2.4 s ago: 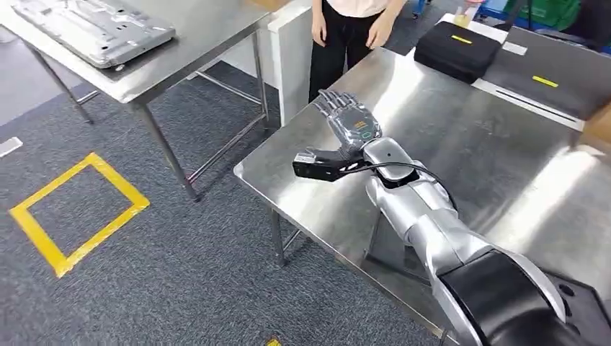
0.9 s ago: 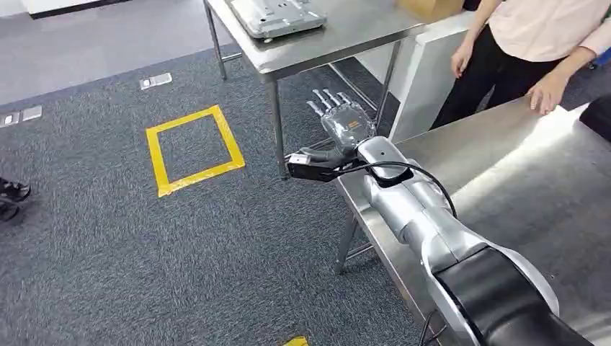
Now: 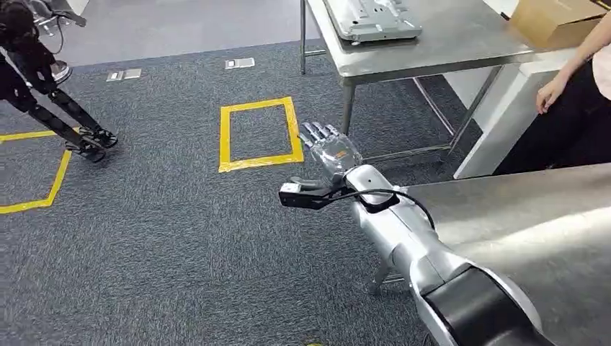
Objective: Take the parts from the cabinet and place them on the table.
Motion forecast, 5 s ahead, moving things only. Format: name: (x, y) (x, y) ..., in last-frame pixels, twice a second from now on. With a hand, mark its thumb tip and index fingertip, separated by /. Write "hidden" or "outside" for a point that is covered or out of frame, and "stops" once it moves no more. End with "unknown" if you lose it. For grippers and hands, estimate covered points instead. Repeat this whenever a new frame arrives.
long black plastic part: hidden hidden hidden hidden hidden hidden hidden (580, 110) (476, 38) (374, 32) hidden
right robot hand: (291, 178)/(299, 135) (307, 207)/(320, 169) (305, 209)/(315, 170) outside outside outside outside outside outside outside outside
left hand of person in pink: (546, 108)/(541, 114) (589, 141)/(583, 145) outside outside outside outside outside outside outside outside outside
right hand of person in pink: outside outside outside outside outside outside outside outside (506, 40)/(500, 48) (423, 3)/(420, 12) outside

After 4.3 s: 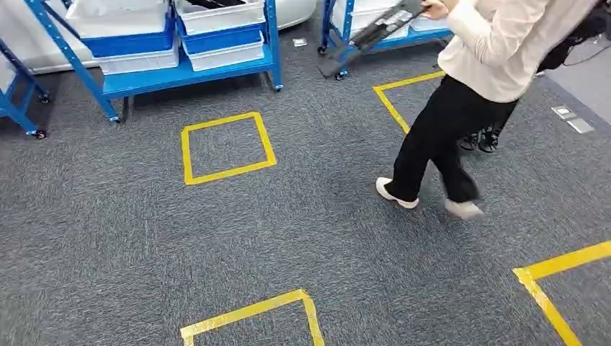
long black plastic part: (374, 32) hidden hidden hidden hidden hidden hidden (396, 1) (403, 6) (413, 13) (411, 22)
right hand of person in pink: (423, 3)/(420, 12) outside outside (524, 10)/(524, 17) (541, 24)/(542, 32) (570, 47)/(573, 55) (551, 114)/(555, 124) (566, 226)/(570, 237) outside outside outside
hand of person in grey trousers: outside (7, 194)/(11, 199) (12, 172)/(16, 177) (22, 135)/(25, 141) (21, 125)/(24, 131) (13, 133)/(16, 140) outside outside outside outside outside

